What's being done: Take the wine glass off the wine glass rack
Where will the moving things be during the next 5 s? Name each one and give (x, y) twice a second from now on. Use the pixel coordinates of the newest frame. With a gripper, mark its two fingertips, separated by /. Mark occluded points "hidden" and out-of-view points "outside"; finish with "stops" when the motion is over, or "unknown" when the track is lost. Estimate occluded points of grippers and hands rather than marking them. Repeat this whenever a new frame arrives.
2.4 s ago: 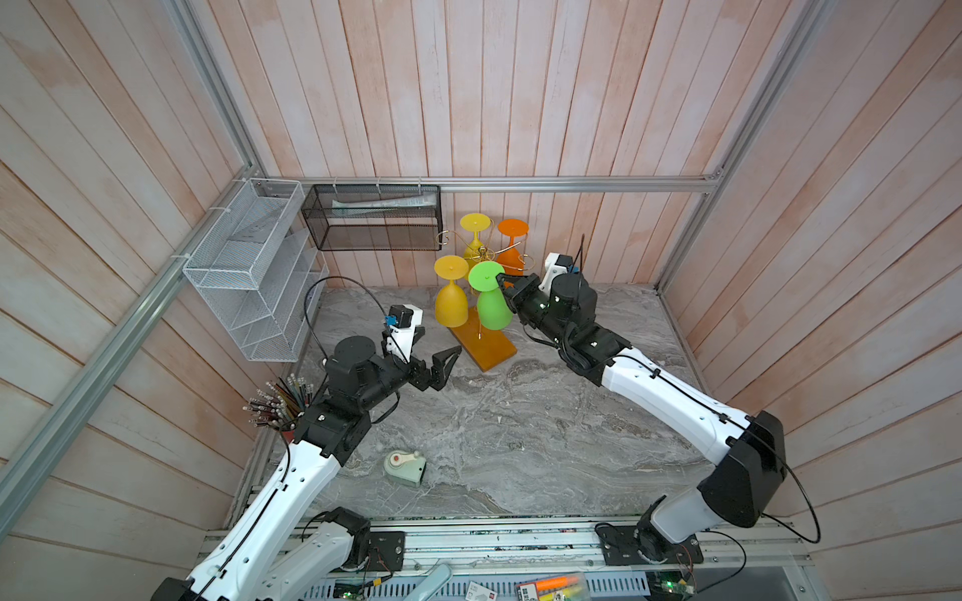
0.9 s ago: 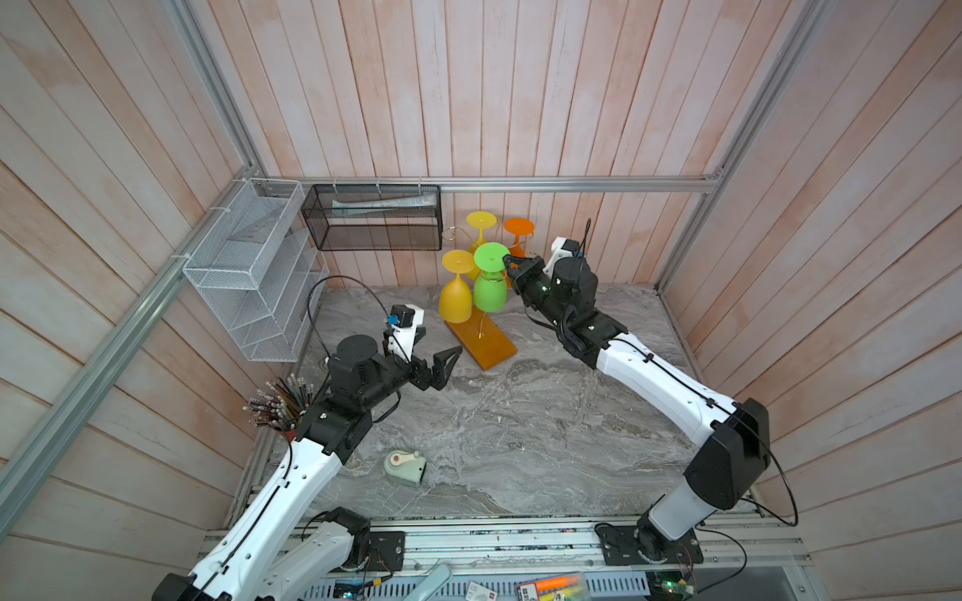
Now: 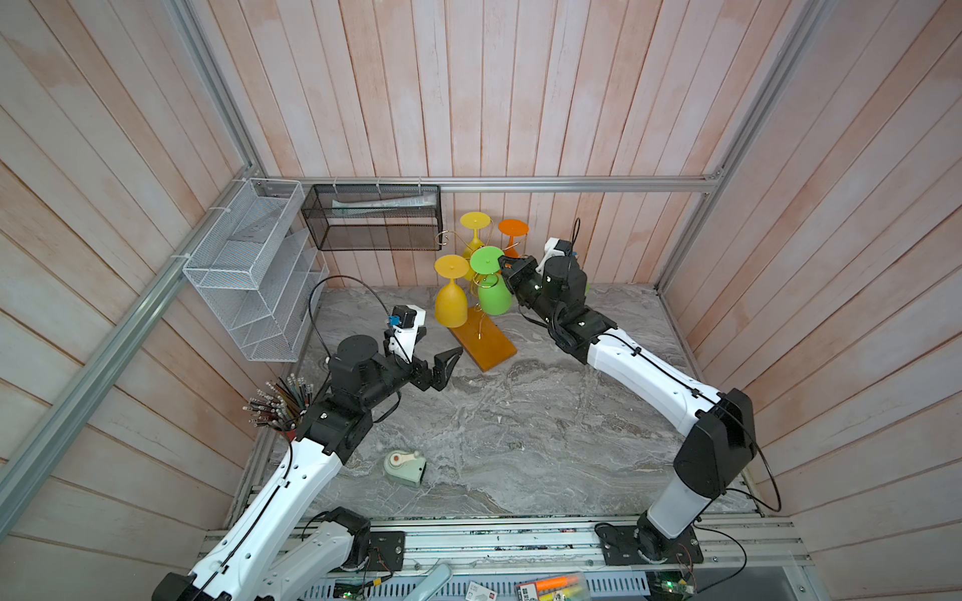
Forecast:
green wine glass: (490, 282) (508, 291) (525, 323) (532, 341) (511, 369) (503, 382) (502, 382) (501, 381) (499, 378) stops
robot's left gripper: (427, 330)/(461, 350) (430, 332)/(464, 351) (437, 339)/(470, 359) (436, 330)/(471, 348) (429, 354)/(464, 356) (427, 385)/(456, 366) (438, 403)/(461, 374) (443, 405)/(462, 373) (450, 409)/(466, 383) (455, 411)/(469, 387) (461, 408)/(470, 391)
robot's right gripper: (500, 258)/(500, 258) (517, 267)/(517, 268) (536, 302)/(536, 302) (541, 329)/(541, 329) (504, 366)/(505, 366) (494, 378)/(494, 378) (492, 383)/(493, 383) (480, 397)/(480, 396) (474, 402)/(475, 401) stops

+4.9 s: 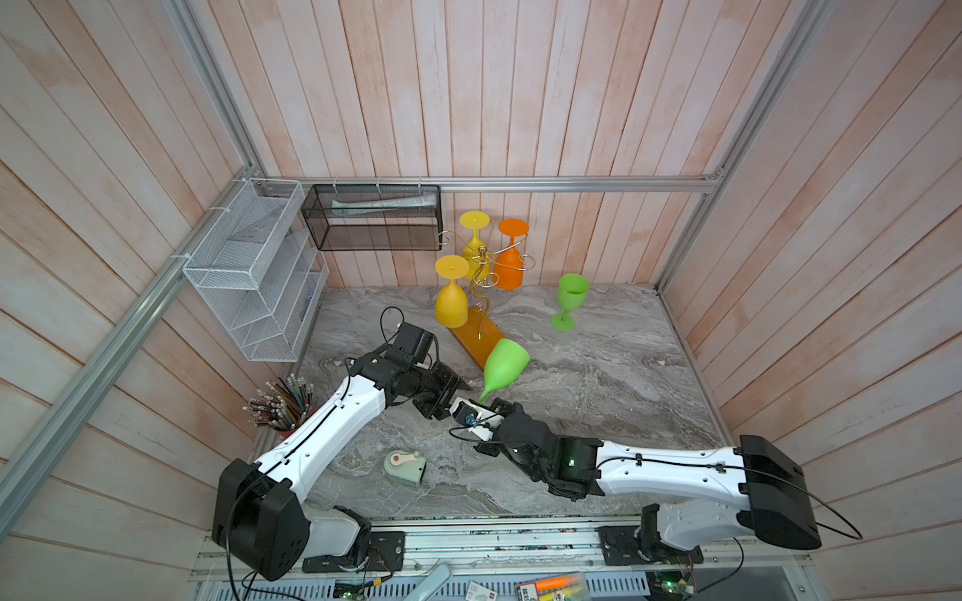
robot's left gripper: (460, 409)/(471, 390) (468, 399)/(468, 398) (468, 398)/(469, 397) (466, 404)/(466, 403) (457, 409)/(458, 407) (460, 398)/(461, 397) (469, 382)/(469, 381) (472, 374)/(473, 374) (472, 371)/(472, 371) (471, 370)/(472, 370) (458, 374)/(477, 361)
robot's right gripper: (469, 404)/(470, 403) (466, 407)/(466, 406) (466, 407)/(467, 405) (470, 402)/(487, 380) (519, 361)/(541, 348) (550, 339)/(568, 339) (554, 342)/(566, 345) (540, 349)/(551, 350) (529, 366)/(541, 365) (530, 368)/(531, 368) (532, 358)/(533, 358)

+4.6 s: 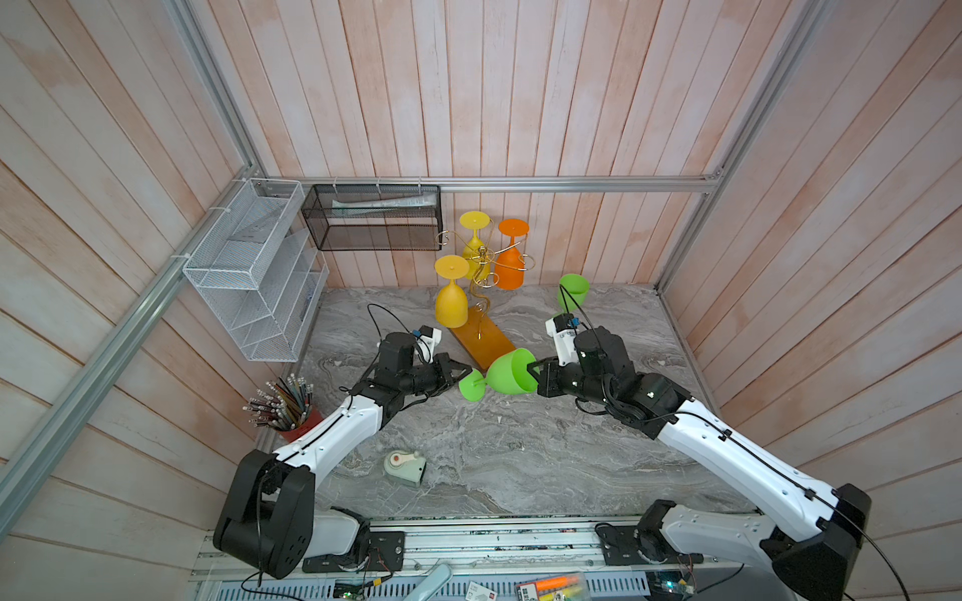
green wine glass: (504, 374) (519, 362) (550, 354) (581, 348) (581, 339) (571, 331) (550, 329) (541, 334) stops
robot's left gripper: (471, 370)/(471, 369) (452, 371)/(475, 359) (439, 348)/(467, 344) (433, 346)/(463, 354) (429, 352)/(461, 361) (424, 351)/(457, 360) (423, 351)/(456, 360) (423, 351)/(456, 360) (419, 351)/(453, 360) (415, 353)/(450, 359) (415, 309)/(449, 302)
robot's right gripper: (529, 367)/(529, 367) (538, 356)/(538, 356) (579, 356)/(579, 356) (605, 341)/(605, 341) (602, 329)/(603, 329) (590, 322)/(590, 322) (564, 318)/(565, 318) (552, 322)/(555, 322) (547, 317)/(560, 316) (564, 289)/(591, 288) (566, 308)/(606, 304)

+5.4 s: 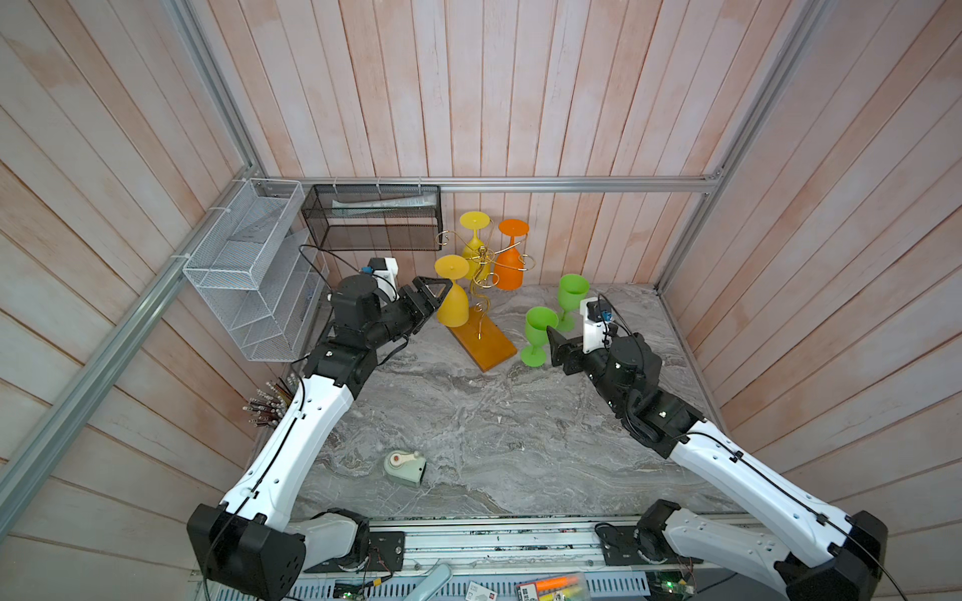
robot's left gripper: (435, 301)/(450, 283) (455, 294)/(458, 277) (458, 287)/(460, 275) (453, 280)/(454, 268) (450, 275)/(452, 265) (447, 267)/(449, 259) (444, 271)/(445, 263) stops

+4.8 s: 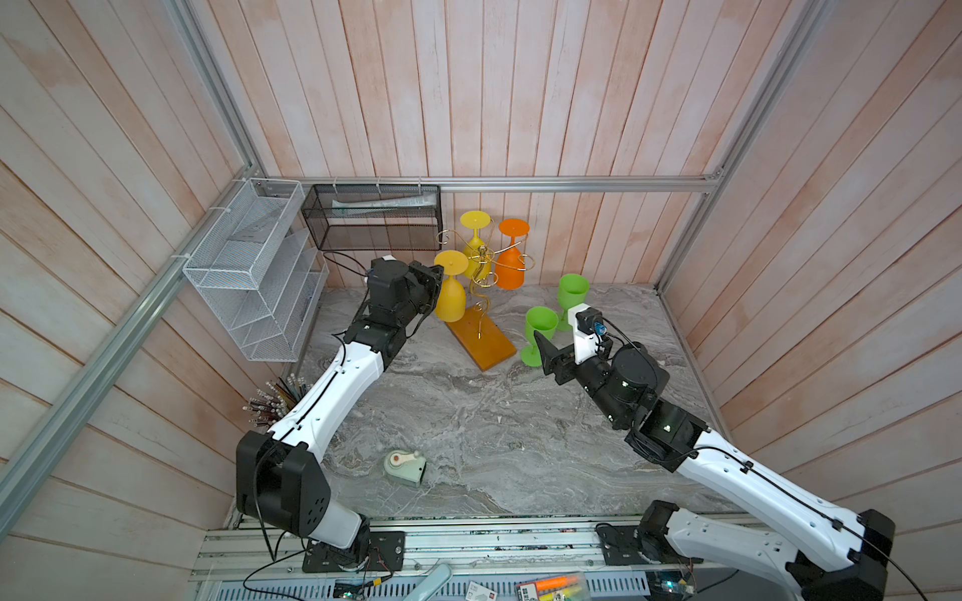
golden yellow wine glass: (451, 288) (449, 285) (440, 284) (437, 281) (440, 274) (449, 277) (454, 287) (456, 308) (454, 328) (442, 332) (432, 317)
robot's left gripper: (441, 268)/(441, 267) (439, 265)/(439, 264) (429, 267)/(429, 267) (423, 266)/(424, 265) (430, 254)/(430, 254) (439, 256)/(439, 256) (447, 267)/(448, 266) (445, 285)/(445, 284) (445, 317)/(446, 316) (434, 337)/(434, 337) (438, 339)/(439, 340)
robot's right gripper: (536, 332)/(568, 317) (537, 331)/(570, 317) (538, 331)/(570, 317) (538, 331)/(570, 318) (540, 331)/(572, 318) (541, 331)/(574, 318) (541, 332)/(572, 319) (540, 335)/(571, 323) (536, 337)/(564, 328) (505, 360)/(531, 352) (514, 357)/(540, 356)

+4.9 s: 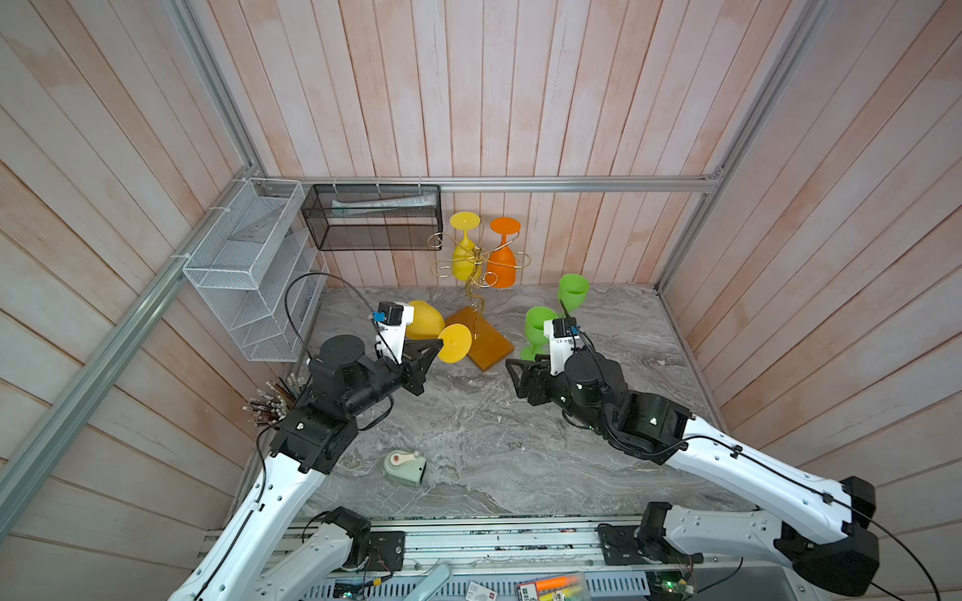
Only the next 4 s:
golden yellow wine glass: (434, 328) (429, 294) (457, 289) (476, 292) (487, 306) (483, 316) stops
robot's left gripper: (440, 342)/(441, 342) (447, 332)/(448, 333) (475, 338)/(476, 339) (495, 347)/(495, 348) (500, 365)/(500, 366) (495, 374)/(495, 375) stops
robot's right gripper: (508, 361)/(534, 357) (538, 343)/(559, 348) (536, 337)/(555, 343) (548, 325)/(563, 334) (548, 327)/(558, 337) (533, 338)/(542, 346) (530, 338)/(537, 347) (518, 344)/(525, 352) (507, 351)/(512, 357)

